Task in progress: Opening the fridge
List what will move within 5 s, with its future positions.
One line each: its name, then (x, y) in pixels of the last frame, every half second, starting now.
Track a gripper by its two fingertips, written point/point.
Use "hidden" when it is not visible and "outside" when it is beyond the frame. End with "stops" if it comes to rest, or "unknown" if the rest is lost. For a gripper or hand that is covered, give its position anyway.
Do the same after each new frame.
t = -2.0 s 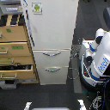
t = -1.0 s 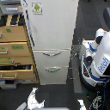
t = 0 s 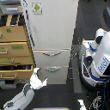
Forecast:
robot's right gripper: (40, 70)/(46, 77) (40, 60)/(46, 67) (38, 43)/(45, 49) (35, 36)/(42, 40) (30, 34)/(38, 36) (28, 30)/(37, 32) (24, 28)/(32, 29) (25, 29)/(31, 29) (27, 29)/(32, 30) (29, 30)/(31, 30) (29, 30)/(31, 31)

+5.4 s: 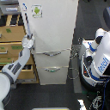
white fridge door: (50, 24) (51, 28) (52, 31) (58, 35) (64, 38) (72, 40) (79, 40) (85, 37) (90, 34) (94, 31) (94, 31)
robot's right gripper: (29, 34)/(31, 34) (30, 50)/(32, 50) (18, 72)/(19, 73) outside/(2, 81) outside/(7, 78) (25, 56)/(32, 61) (57, 46)/(65, 53) (83, 57)/(89, 72) outside (81, 52)/(89, 64) (47, 57)/(54, 66)

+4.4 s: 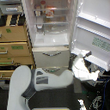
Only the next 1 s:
robot's right gripper: (89, 53)/(98, 67) (51, 55)/(58, 64) (31, 70)/(39, 77)

